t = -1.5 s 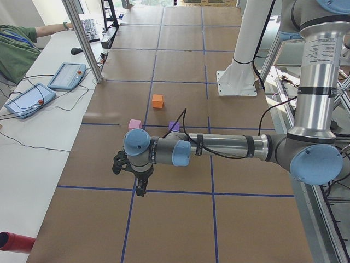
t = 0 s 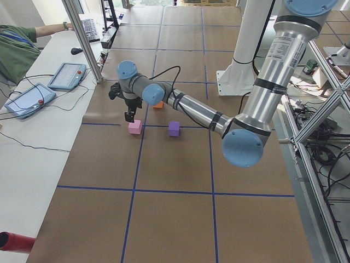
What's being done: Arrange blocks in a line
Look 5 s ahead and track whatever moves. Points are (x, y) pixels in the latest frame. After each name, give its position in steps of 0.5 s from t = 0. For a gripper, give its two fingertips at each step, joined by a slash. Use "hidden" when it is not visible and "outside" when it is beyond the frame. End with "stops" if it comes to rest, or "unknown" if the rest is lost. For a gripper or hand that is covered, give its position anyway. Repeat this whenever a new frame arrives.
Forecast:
orange block: (157, 101) (157, 101) (157, 101) (157, 101) (157, 101) (157, 102) (155, 110) (154, 118) (153, 126) stops
black robot gripper: (129, 122)/(131, 118) (143, 105)/(144, 101) (150, 101)/(151, 97) (154, 104)/(155, 100) (157, 106)/(158, 101) (157, 107)/(157, 102) (155, 114)/(156, 109) (154, 123)/(154, 118) (152, 131)/(153, 126) (146, 132)/(147, 127) (141, 133)/(142, 128)

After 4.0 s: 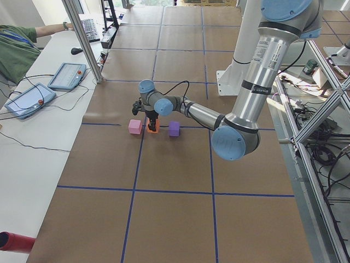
black robot gripper: (153, 131)/(153, 125) (147, 132)/(148, 127) (141, 133)/(142, 128) (139, 155)/(140, 149) (137, 181)/(139, 175) (135, 205)/(137, 198) (135, 203)/(137, 196) (134, 201)/(137, 195) stops

